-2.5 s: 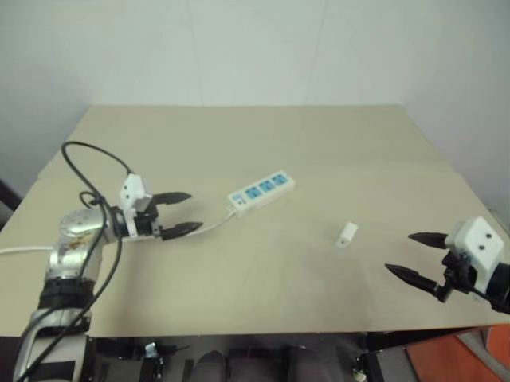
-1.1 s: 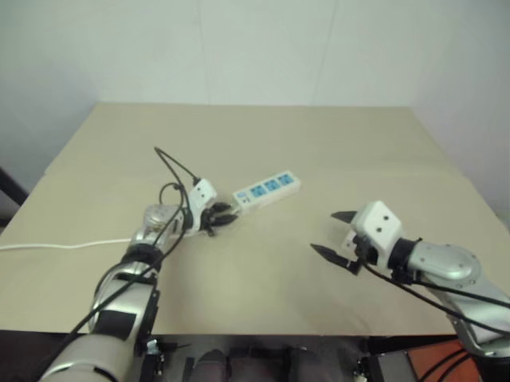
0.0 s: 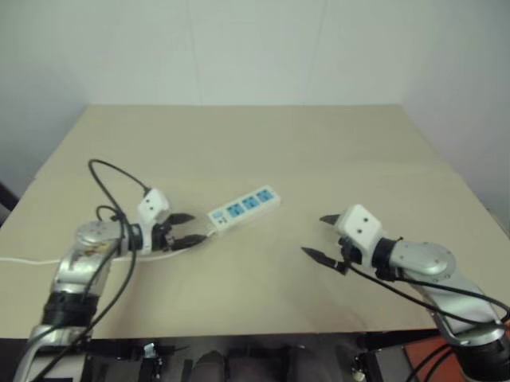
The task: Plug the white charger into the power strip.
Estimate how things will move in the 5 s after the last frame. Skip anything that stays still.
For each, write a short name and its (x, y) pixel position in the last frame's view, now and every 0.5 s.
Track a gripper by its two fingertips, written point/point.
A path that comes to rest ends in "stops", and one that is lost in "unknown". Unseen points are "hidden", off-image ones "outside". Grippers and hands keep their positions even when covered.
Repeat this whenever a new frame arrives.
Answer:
white power strip with blue sockets: (244, 209) (246, 209) (247, 209) (249, 208) (250, 208) (257, 216) (272, 234) (262, 234) (261, 233) (261, 233) (268, 242)
white charger: hidden hidden hidden hidden hidden (352, 237) (348, 236) (345, 235) (345, 235) (344, 236) (336, 222)
left gripper: (195, 217)/(207, 236) (204, 209)/(217, 233) (211, 202)/(226, 227) (222, 207)/(234, 232) (227, 205)/(241, 229) (229, 212)/(241, 235) (243, 224)/(252, 251) (234, 224)/(243, 251) (233, 224)/(242, 251) (233, 224)/(241, 251) (240, 229)/(245, 258)
right gripper: (320, 219)/(300, 247) (320, 221)/(300, 249) (320, 220)/(301, 248) (322, 219)/(302, 246) (324, 220)/(304, 246) (329, 218)/(316, 251) (333, 230)/(354, 262) (327, 242)/(357, 259) (324, 235)/(358, 251) (333, 244)/(347, 249) (325, 218)/(332, 229)

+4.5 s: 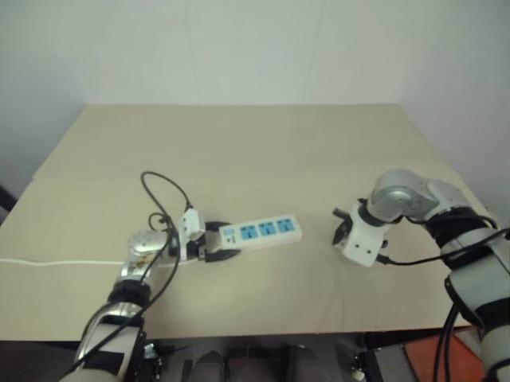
white power strip with blue sockets: (261, 233) (268, 242) (276, 246) (277, 247) (276, 246) (275, 247) (275, 247) (275, 247) (272, 247) stops
white charger: (344, 236) (336, 222) (305, 191) (275, 207) (268, 220) (261, 224) (264, 226) (263, 228) (259, 230) stops
left gripper: (233, 224)/(241, 251) (240, 229)/(245, 258) (248, 230)/(251, 259) (248, 230)/(251, 259) (247, 229)/(251, 258) (247, 229)/(251, 258) (247, 231)/(250, 259) (246, 231)/(250, 259) (244, 231)/(247, 259) stops
right gripper: (333, 244)/(347, 249) (325, 218)/(332, 229) (298, 179)/(293, 189) (269, 192)/(264, 203) (261, 206)/(258, 217) (254, 209)/(251, 220) (256, 213)/(253, 224) (256, 216)/(253, 227) (251, 217)/(249, 229) stops

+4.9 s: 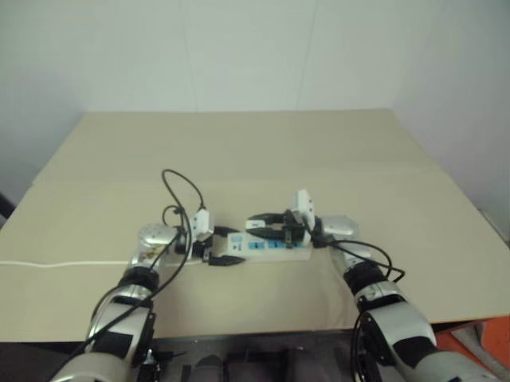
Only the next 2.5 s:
left gripper: (241, 232)/(245, 259) (243, 233)/(247, 261) (245, 233)/(249, 262) (229, 224)/(230, 258) (206, 221)/(206, 258) (198, 224)/(198, 260)
right gripper: (248, 218)/(245, 230) (261, 216)/(258, 238) (273, 215)/(270, 246) (305, 211)/(300, 245) (333, 213)/(328, 248) (347, 214)/(341, 249)

